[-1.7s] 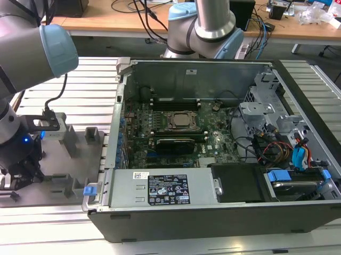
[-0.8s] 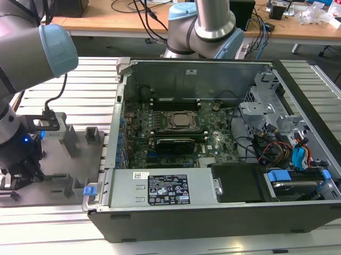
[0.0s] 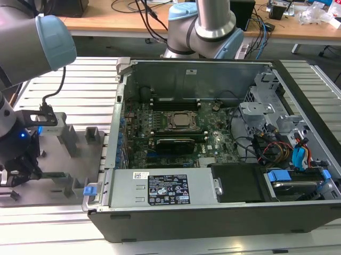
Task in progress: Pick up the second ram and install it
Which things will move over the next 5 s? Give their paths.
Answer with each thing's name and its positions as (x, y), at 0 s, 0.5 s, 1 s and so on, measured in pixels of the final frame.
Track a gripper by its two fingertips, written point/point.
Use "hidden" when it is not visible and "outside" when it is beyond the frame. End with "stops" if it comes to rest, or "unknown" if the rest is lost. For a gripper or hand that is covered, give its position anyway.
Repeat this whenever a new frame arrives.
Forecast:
green RAM module: (34, 176) (32, 174) (31, 172) (29, 169) (27, 167) (26, 166) (24, 163) (22, 161) (20, 159) (19, 157) (17, 154)
black robot gripper: (36, 178)/(38, 174) (34, 176)/(36, 172) (32, 174)/(34, 170) (30, 171)/(32, 168) (28, 170)/(30, 166) (26, 168)/(28, 164) (24, 165)/(26, 162) (22, 163)/(24, 160) (20, 161)/(22, 157) (18, 159)/(21, 155) (16, 157)/(19, 153)

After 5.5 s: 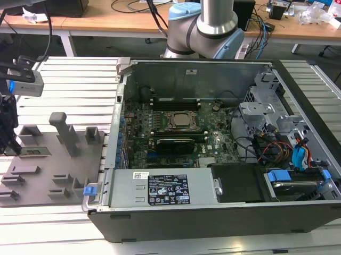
green RAM module: (15, 152) (13, 148) (12, 146) (11, 143) (11, 140) (10, 136) (10, 133) (10, 129) (9, 125) (9, 121) (8, 118)
black robot gripper: (14, 154)/(17, 150) (11, 150)/(13, 147) (9, 148)/(11, 144) (7, 145)/(9, 142) (4, 143)/(6, 139) outside outside outside outside outside outside

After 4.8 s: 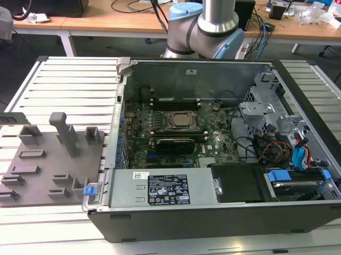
green RAM module: (9, 118) (8, 116) (8, 114) (7, 108) (6, 105) (5, 101) (5, 98) (4, 95) (3, 92) (3, 88) (2, 87)

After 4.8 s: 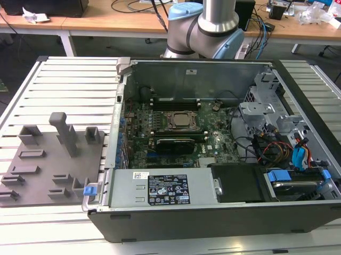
green RAM module: (2, 87) hidden hidden hidden hidden hidden (9, 57) (15, 56) (23, 54) (42, 50) (56, 48)
black robot gripper: outside outside outside outside outside outside outside outside (22, 57)/(25, 53) (43, 53)/(45, 49) (59, 51)/(61, 47)

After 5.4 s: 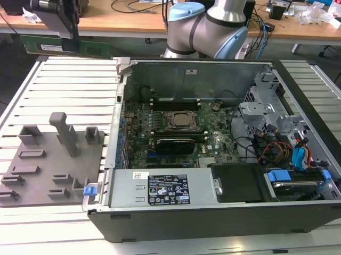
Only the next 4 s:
green RAM module: (67, 47) (76, 47) (86, 47) (96, 47) (106, 47) (116, 49) (126, 51) (136, 53) (146, 56)
black robot gripper: (70, 50)/(72, 46) (80, 50)/(82, 46) (89, 50)/(91, 46) (99, 50)/(101, 46) (109, 50)/(111, 46) (119, 52)/(120, 48) (129, 54)/(130, 50) (139, 56)/(140, 52) (149, 58)/(150, 54)

